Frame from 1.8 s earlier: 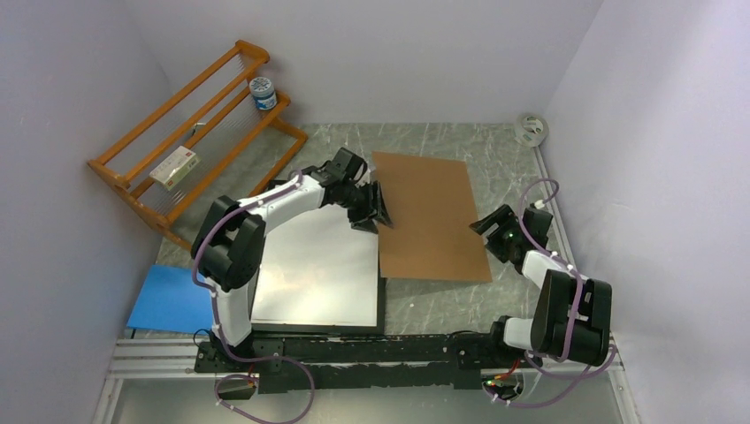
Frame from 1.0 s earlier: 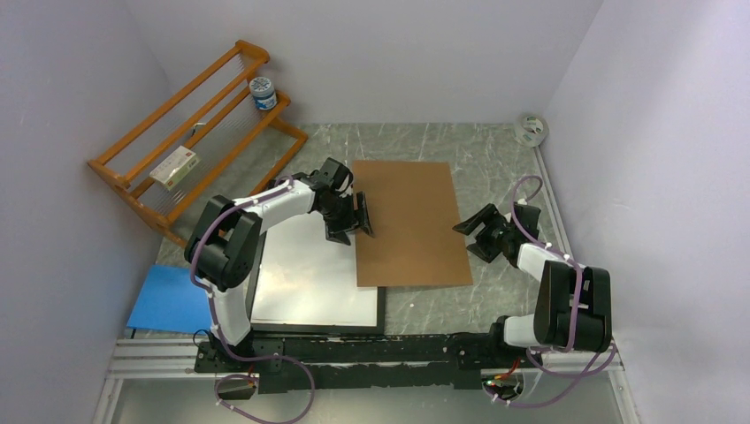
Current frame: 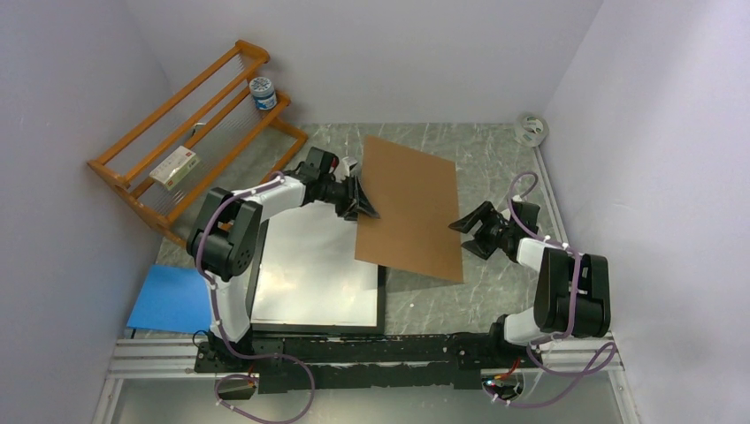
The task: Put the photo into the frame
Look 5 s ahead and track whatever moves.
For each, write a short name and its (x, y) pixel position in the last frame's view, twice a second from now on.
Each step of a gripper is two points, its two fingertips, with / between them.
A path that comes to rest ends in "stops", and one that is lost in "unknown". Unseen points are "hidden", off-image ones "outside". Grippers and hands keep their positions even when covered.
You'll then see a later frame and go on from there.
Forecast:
brown backing board: (409, 210) (404, 184) (361, 161) (317, 139) (308, 134) (323, 143) (337, 140) (354, 122) (371, 104) (383, 93) (387, 91)
black picture frame: (319, 254) (319, 254) (319, 254) (319, 254) (335, 250) (362, 243) stops
robot's left gripper: (376, 219)/(379, 216) (377, 191)/(377, 191) (319, 139)/(319, 139) (284, 137)/(284, 137) (284, 145)/(284, 145) (302, 153)/(302, 153) (313, 149)/(313, 149) (337, 120)/(337, 120) (337, 104)/(337, 104) (335, 97)/(335, 97) (336, 96)/(336, 96)
robot's right gripper: (450, 226)/(462, 244) (449, 231)/(463, 249) (421, 227)/(438, 237) (376, 224)/(393, 228) (382, 225)/(390, 226) (419, 217)/(425, 217) (426, 193)/(449, 199) (426, 156)/(436, 173) (453, 134)/(459, 150) (450, 128)/(456, 142) (435, 123)/(433, 128)

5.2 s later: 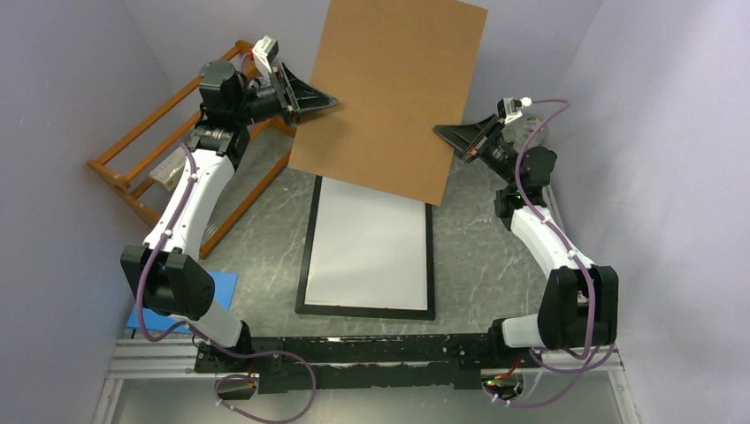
brown backing board: (389, 94) (381, 159) (368, 230) (371, 230) (372, 230) (373, 230) (373, 231) stops
robot's left gripper: (335, 108)/(337, 100) (284, 169)/(307, 158) (290, 239)/(304, 231) (300, 241)/(309, 235) (304, 244)/(311, 239) (305, 243)/(310, 239) (305, 243)/(311, 238) (308, 242)/(313, 237) stops
robot's right gripper: (434, 127)/(434, 127) (423, 177)/(423, 177) (407, 233)/(407, 233) (408, 235)/(408, 235) (409, 234)/(409, 234) (411, 237)/(411, 237) (409, 236)/(409, 236) (407, 238)/(407, 238) (404, 240)/(412, 248) (405, 237)/(422, 248) (413, 249)/(426, 256)

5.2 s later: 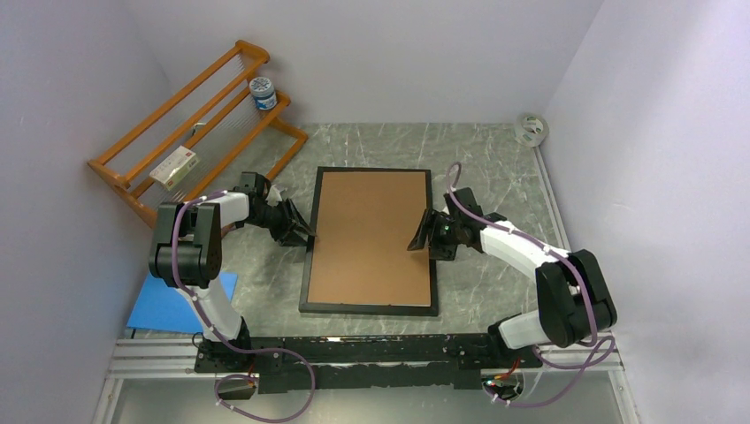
robot's left gripper: (307, 242)/(315, 234) (306, 244)/(316, 233) (306, 245)/(316, 234) (307, 245)/(317, 235) (303, 242)/(319, 228) (303, 225)/(318, 211) (307, 222)/(321, 209) (307, 220)/(321, 207) (305, 204)/(320, 192) (312, 200)/(324, 190) (313, 200)/(324, 190)
robot's right gripper: (409, 248)/(427, 255) (420, 238)/(441, 246) (433, 247)/(444, 250) (419, 247)/(436, 252) (423, 229)/(440, 235) (432, 211)/(444, 215) (418, 211)/(433, 214) (421, 198)/(438, 204) (428, 182)/(440, 187) (422, 181)/(434, 185) (420, 183)/(430, 186)

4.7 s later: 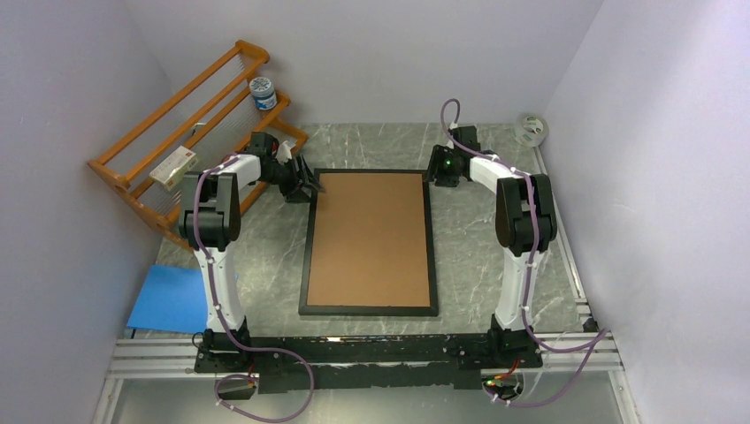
robot's left gripper: (313, 200)/(324, 190) (313, 200)/(324, 190) (312, 200)/(325, 190) (312, 200)/(325, 191) (307, 207)/(324, 197) (307, 224)/(322, 213) (307, 224)/(322, 213) (307, 224)/(322, 213) (308, 224)/(323, 213) (307, 224)/(325, 212) (300, 234)/(320, 222)
robot's right gripper: (421, 181)/(433, 185) (419, 190)/(431, 193) (424, 187)/(441, 191) (422, 188)/(429, 191) (415, 212)/(425, 217) (418, 226)/(421, 227) (420, 224)/(421, 225) (418, 222)/(422, 222) (420, 209)/(424, 209) (416, 209)/(434, 208) (416, 222)/(431, 225)

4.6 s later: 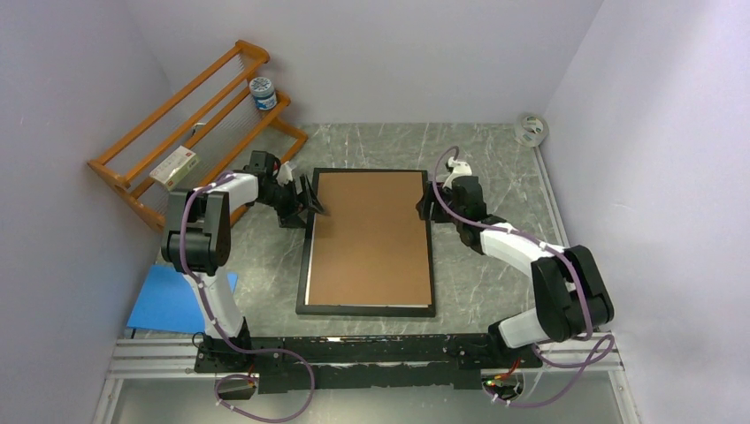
robot's left gripper: (306, 225)/(325, 213) (299, 238)/(319, 225) (303, 254)/(321, 242) (304, 254)/(321, 242) (303, 239)/(323, 227) (311, 209)/(328, 198) (332, 190)/(347, 181) (351, 176)/(365, 169) (355, 181)/(374, 176) (297, 190)/(323, 183) (274, 250)/(299, 235)
robot's right gripper: (417, 205)/(436, 206) (417, 236)/(430, 239) (417, 250)/(427, 254) (415, 251)/(424, 254) (422, 227)/(442, 231) (430, 193)/(447, 205) (427, 203)/(443, 218) (410, 242)/(427, 254) (433, 230)/(455, 241) (455, 214)/(474, 225) (448, 222)/(461, 231)

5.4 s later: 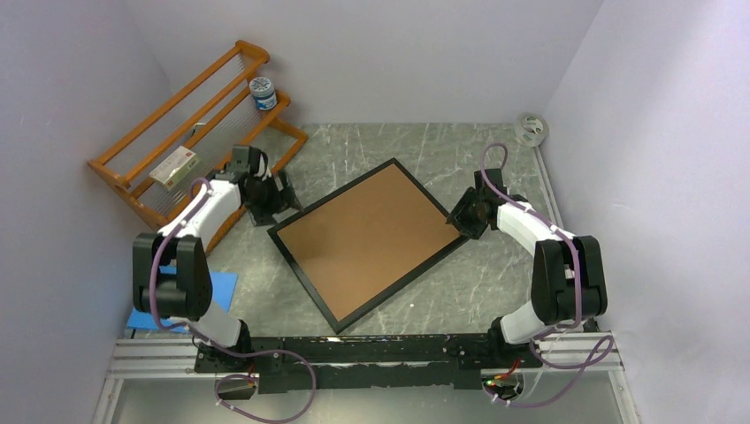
brown backing board: (368, 240) (368, 240) (358, 239) stops
black picture frame: (368, 240) (368, 240) (358, 239) stops
robot's left gripper: (277, 222)/(302, 210) (304, 187)/(323, 179) (327, 193)/(341, 186) (328, 188)/(339, 185) (326, 188)/(338, 185) (327, 188)/(339, 186) (327, 189)/(340, 188) (327, 189)/(343, 191) (311, 196)/(335, 195) (263, 238)/(291, 224) (272, 264)/(297, 247)
robot's right gripper: (448, 222)/(461, 232) (446, 228)/(456, 238) (443, 227)/(446, 230) (438, 220)/(439, 221) (435, 216)/(440, 218) (431, 215)/(442, 218) (418, 214)/(428, 216) (406, 212)/(415, 215) (405, 177)/(419, 180) (396, 184)/(409, 184) (395, 185)/(409, 184)

